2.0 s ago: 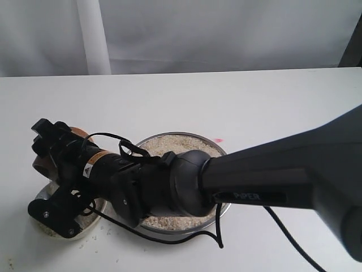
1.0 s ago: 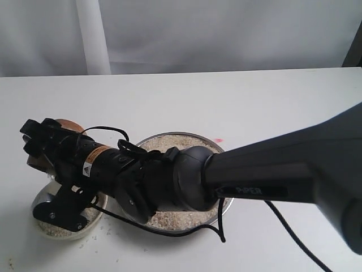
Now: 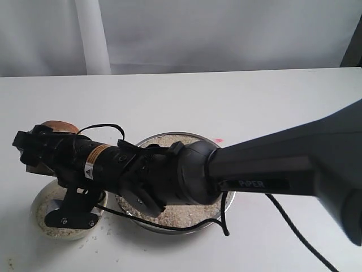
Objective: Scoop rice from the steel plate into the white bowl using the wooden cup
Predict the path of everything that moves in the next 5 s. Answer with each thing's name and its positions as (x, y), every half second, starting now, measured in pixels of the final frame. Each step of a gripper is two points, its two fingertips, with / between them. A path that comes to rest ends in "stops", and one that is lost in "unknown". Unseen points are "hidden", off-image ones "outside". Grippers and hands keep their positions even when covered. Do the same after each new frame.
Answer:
wooden cup: (53, 148) (49, 148) (72, 141) (156, 107) (186, 117) (184, 142) (181, 151) (179, 156) (176, 159) (174, 163) (167, 162)
robot's right gripper: (62, 152)/(21, 139) (54, 150)/(10, 141) (61, 161)/(35, 124) (158, 131)/(146, 91) (207, 130)/(188, 100) (214, 146)/(194, 118) (208, 156)/(188, 129) (201, 163)/(181, 135) (191, 170)/(172, 142) (179, 179)/(163, 148) (163, 183)/(151, 148)

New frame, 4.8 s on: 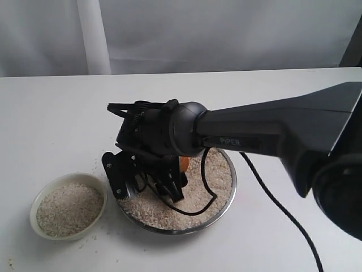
wooden cup: (170, 163) (162, 162) (166, 167) (170, 172) (164, 149) (151, 145) (111, 135) (80, 141) (71, 156) (68, 157) (66, 155)
robot's right gripper: (172, 182)/(158, 150) (161, 186)/(152, 151) (162, 192)/(156, 157) (160, 189)/(161, 154) (165, 168)/(173, 133) (144, 169)/(161, 134) (93, 146)/(100, 101) (71, 161)/(68, 114) (73, 171)/(58, 131) (76, 174)/(53, 139) (74, 169)/(45, 139)

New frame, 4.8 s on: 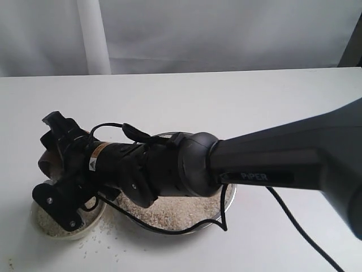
wooden cup: (67, 156) (66, 155) (65, 153) (64, 153) (63, 153) (60, 151) (55, 147) (50, 143) (94, 133) (174, 106) (187, 122)
robot's right gripper: (74, 171)/(48, 139) (73, 169)/(44, 139) (73, 167)/(40, 142) (77, 163)/(42, 140) (75, 163)/(37, 145) (66, 157)/(25, 144) (55, 150)/(12, 137) (54, 148)/(12, 134) (88, 161)/(73, 121) (185, 115)/(173, 78) (218, 127)/(197, 99)

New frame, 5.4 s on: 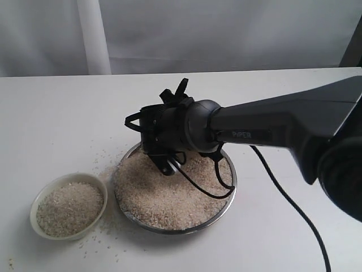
wooden cup: (188, 138) (183, 147) (181, 154) (177, 160) (173, 166) (167, 166) (163, 166) (162, 166) (161, 166) (158, 159) (154, 150)
robot's right gripper: (214, 135)/(191, 110) (205, 139)/(182, 114) (205, 149)/(182, 125) (194, 162)/(170, 137) (187, 171)/(166, 144) (172, 183)/(155, 151) (164, 188)/(153, 153) (156, 190)/(152, 155) (152, 190)/(150, 155) (148, 190)/(149, 155) (144, 181)/(147, 147)

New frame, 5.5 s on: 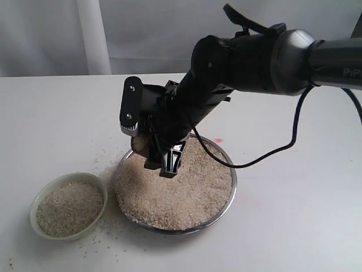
wooden cup: (150, 142) (124, 147) (99, 152) (86, 154) (82, 152) (77, 150) (73, 151) (70, 154) (66, 151) (63, 122) (98, 60)
robot's right gripper: (150, 164)/(153, 128) (133, 170)/(132, 130) (103, 161)/(90, 120) (100, 168)/(75, 134) (96, 166)/(64, 139) (89, 160)/(52, 137) (98, 156)/(60, 137) (88, 160)/(46, 142) (84, 160)/(40, 144) (59, 138)/(36, 94) (81, 61)/(108, 8)

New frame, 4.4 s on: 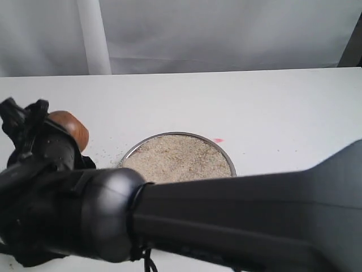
wooden cup: (61, 137) (71, 62) (209, 50) (279, 65) (295, 110) (300, 142) (300, 153) stops
robot's right gripper: (71, 151)/(38, 115) (53, 78)/(74, 22) (207, 56)/(243, 22) (252, 76)/(288, 57) (263, 118)/(299, 106) (273, 139)/(308, 135) (276, 148)/(310, 146) (275, 150)/(310, 147) (269, 149)/(317, 143) (286, 113)/(342, 109) (347, 31)/outside

